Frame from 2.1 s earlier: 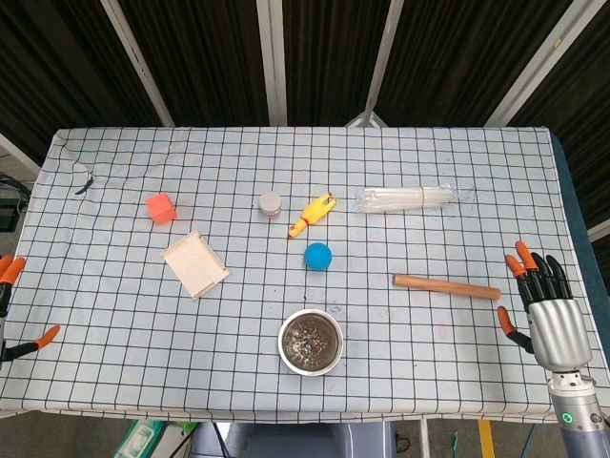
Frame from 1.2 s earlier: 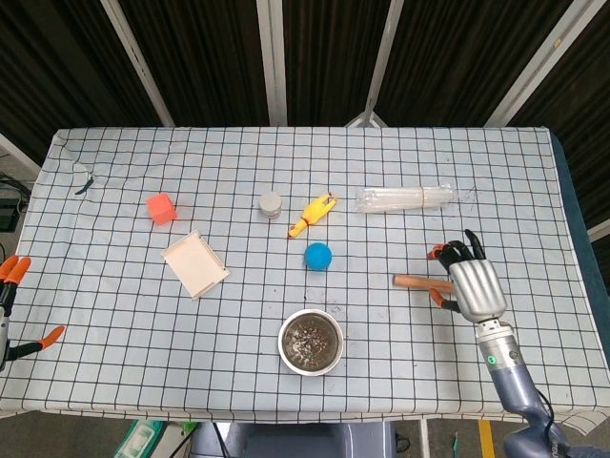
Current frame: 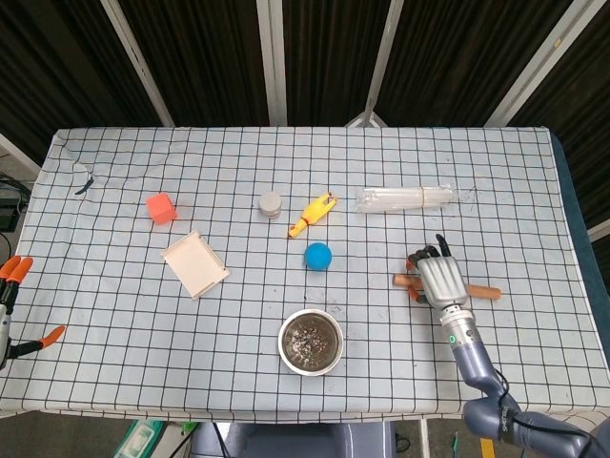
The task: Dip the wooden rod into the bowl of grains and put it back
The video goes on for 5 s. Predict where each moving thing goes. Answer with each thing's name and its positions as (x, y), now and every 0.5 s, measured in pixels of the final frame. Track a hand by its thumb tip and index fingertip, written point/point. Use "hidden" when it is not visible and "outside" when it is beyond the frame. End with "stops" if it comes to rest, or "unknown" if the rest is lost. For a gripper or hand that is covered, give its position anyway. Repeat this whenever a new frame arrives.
wooden rod: (446, 286) (446, 286) (446, 287) (447, 288) (447, 288) (445, 291) (433, 291) (409, 297) (375, 307) (346, 315) (331, 320)
right robot hand: (410, 287)/(409, 267) (411, 288)/(410, 271) (411, 288)/(411, 275) (412, 288)/(412, 276) (412, 288)/(412, 276) (411, 289)/(411, 277) (402, 290)/(404, 275) (384, 296)/(386, 277) (359, 307)/(362, 285) (338, 318)/(340, 292) (327, 323)/(329, 296)

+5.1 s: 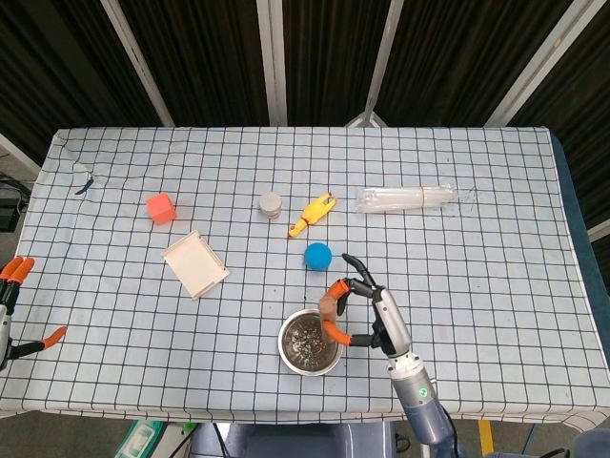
wooden rod: (328, 322) (317, 330) (312, 331) (309, 332) (307, 331) (309, 330) (310, 327) (335, 306) (395, 281) (455, 284) (444, 283)
right robot hand: (325, 323)/(327, 297) (312, 330)/(316, 306) (306, 332)/(310, 308) (302, 333)/(306, 309) (299, 332)/(303, 308) (301, 331)/(305, 308) (302, 329)/(307, 305) (325, 309)/(330, 287) (379, 284)/(384, 265) (430, 286)/(433, 270) (417, 301)/(405, 275)

